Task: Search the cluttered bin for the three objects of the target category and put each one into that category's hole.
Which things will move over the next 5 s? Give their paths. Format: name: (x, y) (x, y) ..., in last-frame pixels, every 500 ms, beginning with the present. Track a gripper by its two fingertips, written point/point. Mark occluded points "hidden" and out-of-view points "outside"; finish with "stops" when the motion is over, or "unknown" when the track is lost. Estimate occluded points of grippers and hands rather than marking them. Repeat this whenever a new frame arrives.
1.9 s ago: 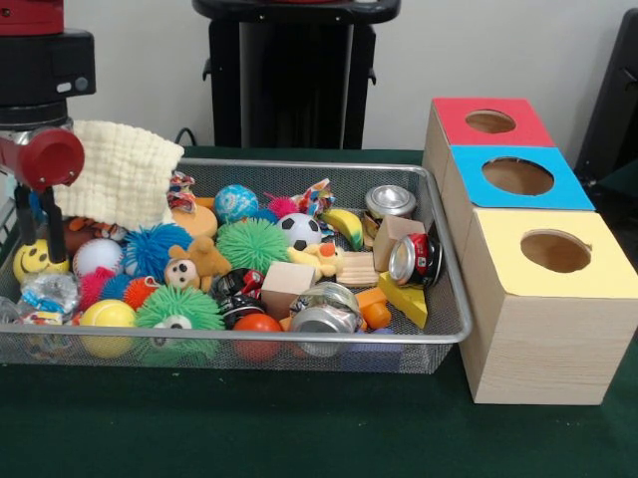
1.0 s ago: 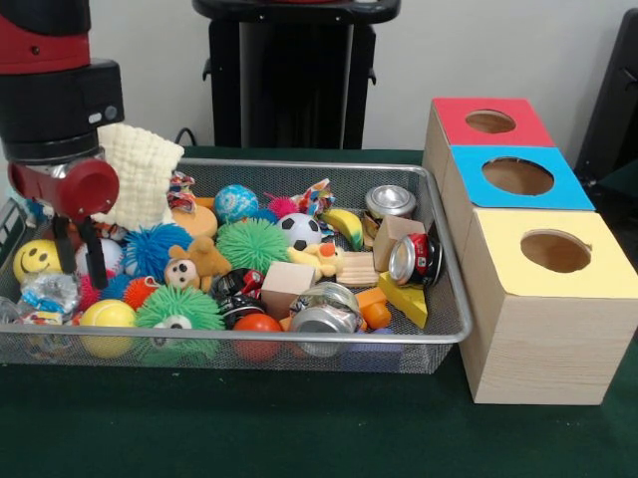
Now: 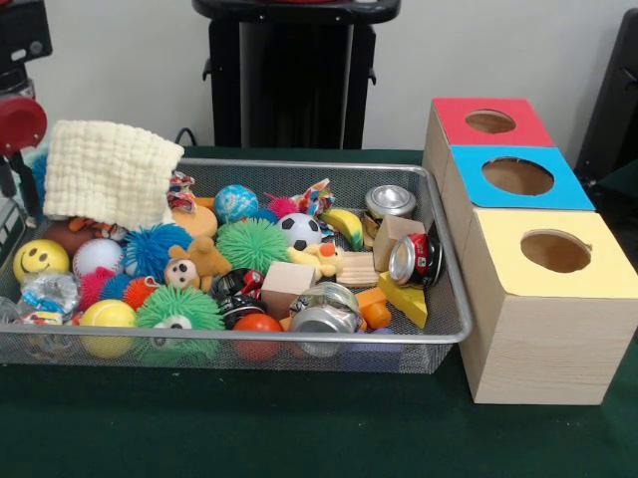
gripper: (25, 210)/(4, 196) (41, 219)/(18, 205) (87, 250)/(62, 236) (74, 270)/(51, 255) (24, 273)/(4, 255) (18, 271)/outside (23, 268)/(5, 249) (27, 274)/(9, 255) (17, 289)/(2, 270) (16, 290)/(2, 271) (39, 257)/(24, 238)

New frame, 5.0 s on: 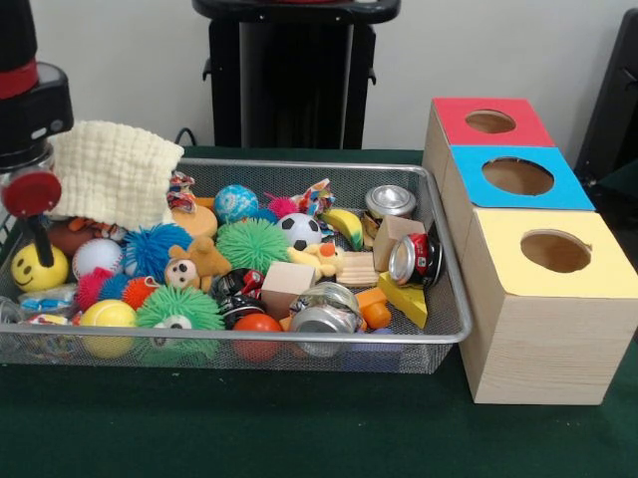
gripper: (39, 257)/(24, 238) (55, 243)/(36, 226) (36, 260)/(9, 248) (44, 271)/(3, 269) (76, 280)/(31, 282) (106, 303)/(64, 307) (108, 298)/(69, 301) (71, 272)/(31, 275) (73, 273)/(33, 274) (138, 298)/(101, 300) (135, 299)/(99, 300)

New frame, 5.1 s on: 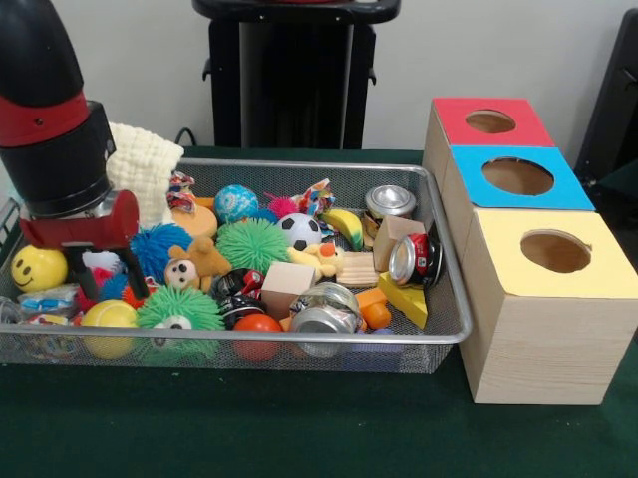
gripper: (131, 298)/(95, 299) (98, 283)/(62, 283) (57, 261)/(20, 257) (40, 253)/(5, 248) (32, 237)/(0, 226) (2, 205)/outside outside outside (4, 215)/outside (11, 225)/outside (58, 227)/(25, 218)

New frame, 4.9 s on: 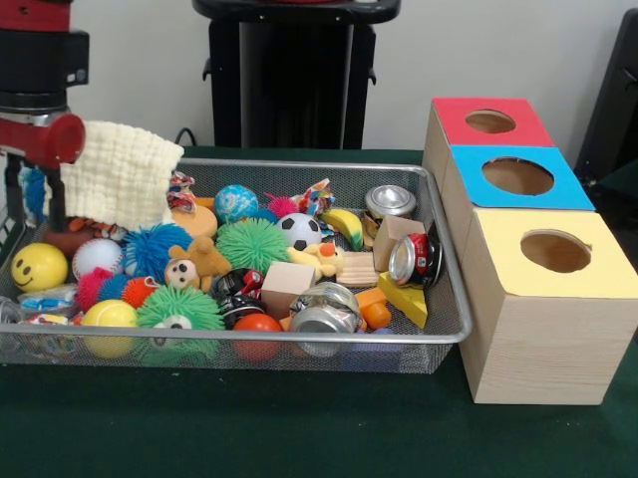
gripper: (44, 228)/(12, 219) (108, 231)/(71, 224) (87, 246)/(55, 239) (54, 242)/(27, 234) (56, 243)/(29, 236) (61, 241)/(32, 233) (63, 244)/(31, 236) (62, 268)/(34, 260) (44, 288)/(18, 281) (45, 296)/(21, 290) (39, 294)/(18, 288)

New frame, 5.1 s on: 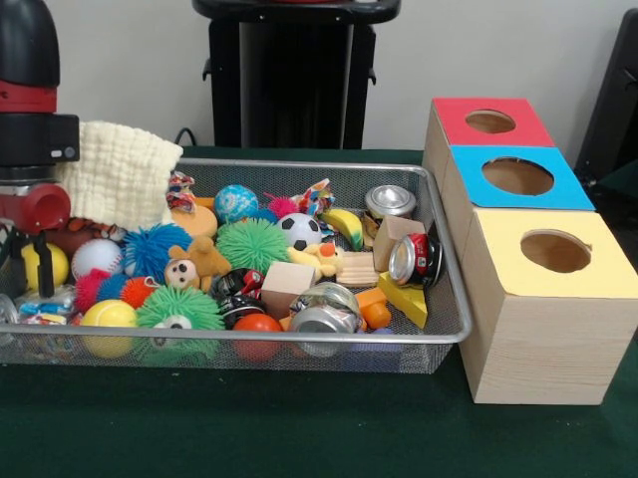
crushed clear plastic bottle: (46, 305) (46, 305) (55, 305) (59, 304) (61, 304) (59, 300) (51, 296) (46, 295) stops
gripper: (39, 295)/(18, 289) (38, 297)/(18, 293) (31, 306)/(9, 302) (32, 291)/(11, 290) (44, 296)/(22, 295) (26, 298)/(21, 298) (16, 295)/(16, 295) (13, 288)/(13, 288) (26, 269)/(3, 269) (37, 261)/(13, 260) (126, 236)/(104, 232)

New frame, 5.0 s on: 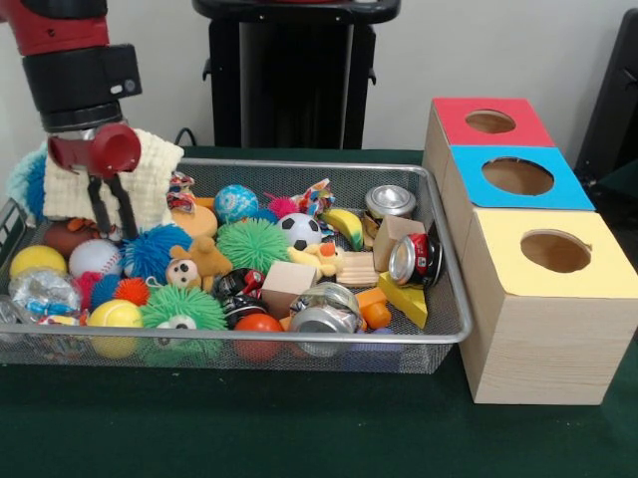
gripper: (138, 231)/(116, 226) (150, 224)/(129, 218) (131, 229)/(110, 220) (125, 217)/(104, 205) (103, 200)/(85, 187) (53, 185)/(35, 169) (0, 151)/outside outside outside outside (19, 171)/(17, 160)

